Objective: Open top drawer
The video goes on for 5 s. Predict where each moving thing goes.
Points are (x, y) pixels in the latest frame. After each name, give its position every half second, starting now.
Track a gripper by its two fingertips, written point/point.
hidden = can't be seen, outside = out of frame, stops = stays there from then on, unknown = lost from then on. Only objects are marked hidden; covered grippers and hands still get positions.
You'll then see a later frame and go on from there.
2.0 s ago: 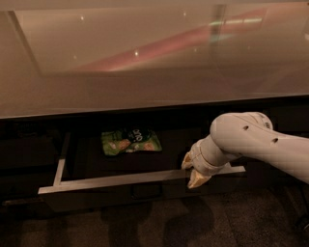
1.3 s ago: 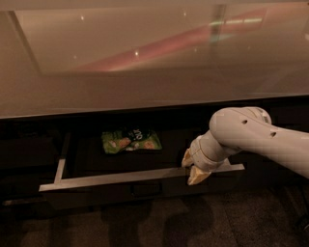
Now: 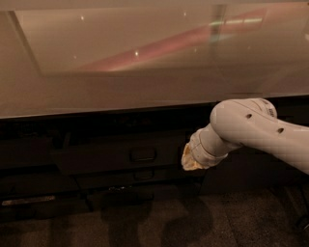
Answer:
robot gripper: (182, 164)/(184, 169) (182, 164)/(184, 169) (179, 154)/(188, 178) (178, 132)/(199, 191) (182, 124)/(201, 183) (186, 120)/(204, 178) (191, 117)/(207, 173) (196, 121)/(210, 173) (198, 127)/(208, 166) (198, 134)/(203, 154) (198, 140)/(201, 152)

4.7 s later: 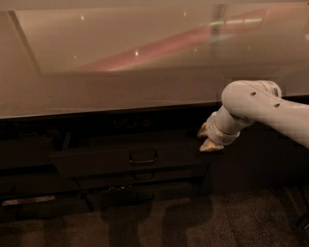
dark wooden drawer: (140, 151) (140, 153) (141, 155) stops
robot gripper: (198, 137)/(201, 150) (199, 141)/(202, 153) (199, 146)/(202, 156) (200, 147)/(203, 157) (200, 148)/(203, 159) (200, 149)/(203, 160) (200, 149)/(203, 160) (198, 147)/(203, 164) (197, 146)/(203, 168) (197, 127)/(212, 182) (198, 122)/(213, 179)

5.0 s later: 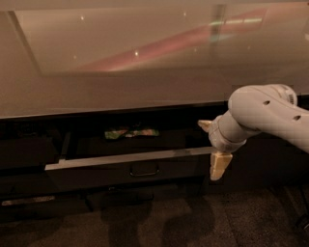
robot gripper: (198, 122)/(213, 179) (198, 127)/(210, 175) (198, 139)/(204, 164) (200, 149)/(202, 154) (200, 149)/(202, 154) (201, 143)/(203, 148) (202, 141)/(204, 145) (203, 144)/(205, 149) (202, 146)/(203, 151) (198, 149)/(200, 154) (197, 154)/(199, 158)

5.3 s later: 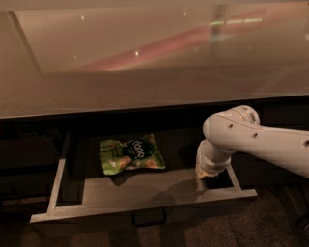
dark wooden drawer: (144, 179) (144, 180) (144, 180) (144, 181) (144, 183) (145, 187) (146, 191) (147, 193) stops
green snack bag: (132, 155) (132, 156) (132, 156) (132, 157) (132, 159) (133, 166) (133, 173) (133, 178) stops
robot gripper: (196, 173)/(199, 178) (196, 173)/(199, 178) (196, 173)/(199, 178) (196, 167)/(202, 182) (193, 149)/(211, 196) (188, 158)/(208, 206) (184, 167)/(205, 216) (181, 171)/(205, 224) (183, 164)/(207, 220) (185, 152)/(208, 213) (184, 150)/(209, 211)

